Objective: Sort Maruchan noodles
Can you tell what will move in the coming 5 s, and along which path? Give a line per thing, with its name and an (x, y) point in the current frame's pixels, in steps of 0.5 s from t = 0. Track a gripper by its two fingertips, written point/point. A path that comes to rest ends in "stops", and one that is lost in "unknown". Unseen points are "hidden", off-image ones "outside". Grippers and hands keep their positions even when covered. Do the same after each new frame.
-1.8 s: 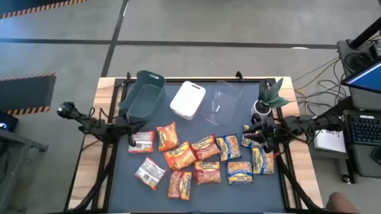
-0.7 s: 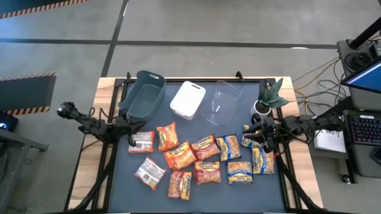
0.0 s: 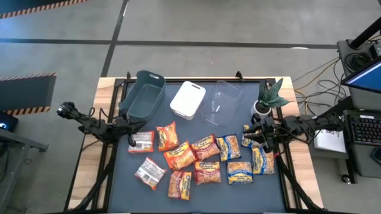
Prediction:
robot's left gripper: (147, 122)/(147, 122) (147, 122)/(147, 122) (147, 122)/(147, 122) (147, 122)/(147, 122) (142, 115)/(142, 115) (146, 120)/(146, 120) (163, 133)/(163, 133) (168, 143)/(168, 143) (163, 148)/(163, 148) (163, 134)/(163, 134) (160, 139)/(161, 140)
robot's right gripper: (241, 138)/(240, 135) (241, 138)/(240, 135) (241, 138)/(240, 135) (241, 138)/(240, 135) (241, 130)/(240, 127) (240, 125)/(240, 121) (234, 122)/(234, 118) (230, 114)/(231, 110) (226, 114)/(227, 111) (222, 113)/(223, 110) (223, 108)/(224, 105)

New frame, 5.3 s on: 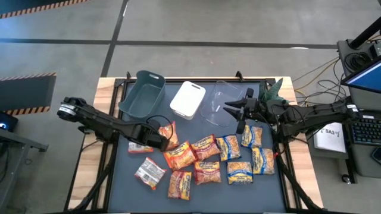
orange noodle packet: (168, 137) (168, 137) (169, 136) (170, 136) (172, 136) (174, 137) (177, 137) (177, 130) (166, 108) (152, 98) (138, 88)
robot's left gripper: (155, 137)/(160, 139) (159, 137)/(164, 139) (160, 136)/(165, 138) (163, 136)/(165, 137) (164, 138)/(165, 138) (169, 137)/(169, 137) (170, 137)/(170, 137) (169, 128)/(169, 128) (158, 107)/(158, 107) (146, 86)/(146, 86) (136, 80)/(136, 80)

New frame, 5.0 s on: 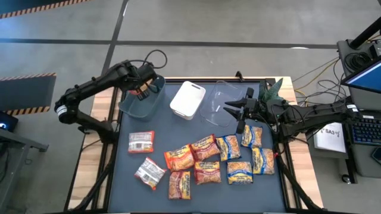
orange noodle packet: (138, 88) (141, 90) (145, 91) (147, 91) (147, 92) stops
robot's left gripper: (136, 80)/(136, 80) (139, 84)/(139, 84) (143, 86)/(143, 86) (145, 87)/(145, 87) (147, 86)/(147, 86) (146, 87)/(147, 88) (146, 88)/(148, 90) (161, 101)/(162, 104) (166, 112)/(166, 114) (163, 111)/(164, 113) (169, 118)/(169, 120)
robot's right gripper: (223, 108)/(224, 104) (223, 107)/(224, 104) (223, 108)/(224, 104) (223, 108)/(224, 104) (223, 108)/(224, 104) (223, 108)/(224, 104) (223, 108)/(224, 104) (220, 109)/(222, 106) (206, 120)/(206, 117) (200, 139)/(201, 136) (217, 164)/(219, 161)

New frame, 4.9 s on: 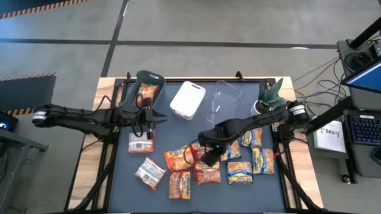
robot's left gripper: (167, 117)/(168, 119) (178, 130)/(177, 133) (192, 142)/(191, 145) (199, 145)/(199, 147) (198, 144)/(198, 146) (199, 146)/(199, 148) (196, 144)/(196, 146) stops
robot's right gripper: (213, 161)/(215, 159) (222, 153)/(224, 151) (218, 152)/(220, 150) (214, 153)/(218, 151) (213, 153)/(217, 151) (213, 152)/(218, 150) (214, 153)/(218, 150) (216, 158)/(221, 156) (217, 154)/(222, 152) (212, 151)/(216, 150) (211, 148)/(215, 147)

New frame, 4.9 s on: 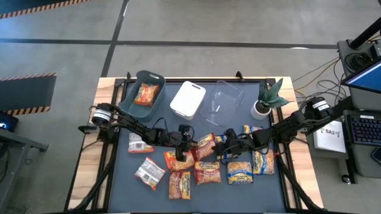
dark red noodle packet: (204, 146) (204, 146) (203, 146) (203, 146) (202, 146) (202, 146) (200, 145) (195, 145) (189, 134) (191, 108) (210, 98)
robot's left gripper: (195, 144)/(195, 146) (195, 144)/(195, 146) (195, 144)/(195, 147) (195, 144)/(195, 146) (195, 143)/(194, 146) (193, 140)/(192, 146) (190, 134)/(189, 141) (180, 121)/(181, 129) (168, 107)/(170, 115) (165, 107)/(167, 115) (163, 105)/(165, 112)
robot's right gripper: (211, 148)/(215, 147) (209, 149)/(212, 148) (208, 149)/(210, 148) (208, 148)/(210, 148) (208, 148)/(210, 148) (208, 148)/(210, 147) (207, 148)/(208, 147) (203, 147)/(204, 146) (197, 137)/(198, 136) (197, 112)/(199, 110) (219, 95)/(221, 94)

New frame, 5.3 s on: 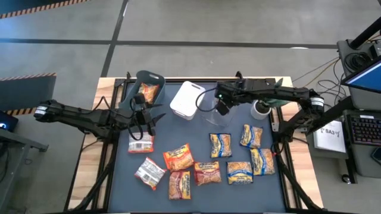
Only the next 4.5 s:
robot's left gripper: (163, 105)/(165, 112) (163, 105)/(165, 112) (163, 105)/(165, 112) (163, 105)/(166, 112) (163, 105)/(166, 112) (163, 105)/(166, 112) (165, 107)/(167, 114) (171, 120)/(172, 128) (173, 139)/(173, 146) (175, 152)/(176, 158)
robot's right gripper: (228, 100)/(230, 98) (224, 101)/(226, 99) (224, 97)/(226, 95) (223, 94)/(224, 92) (222, 93)/(226, 90) (214, 108)/(216, 105) (208, 126)/(208, 125) (197, 129)/(197, 128) (197, 126)/(197, 125) (208, 125)/(208, 125)

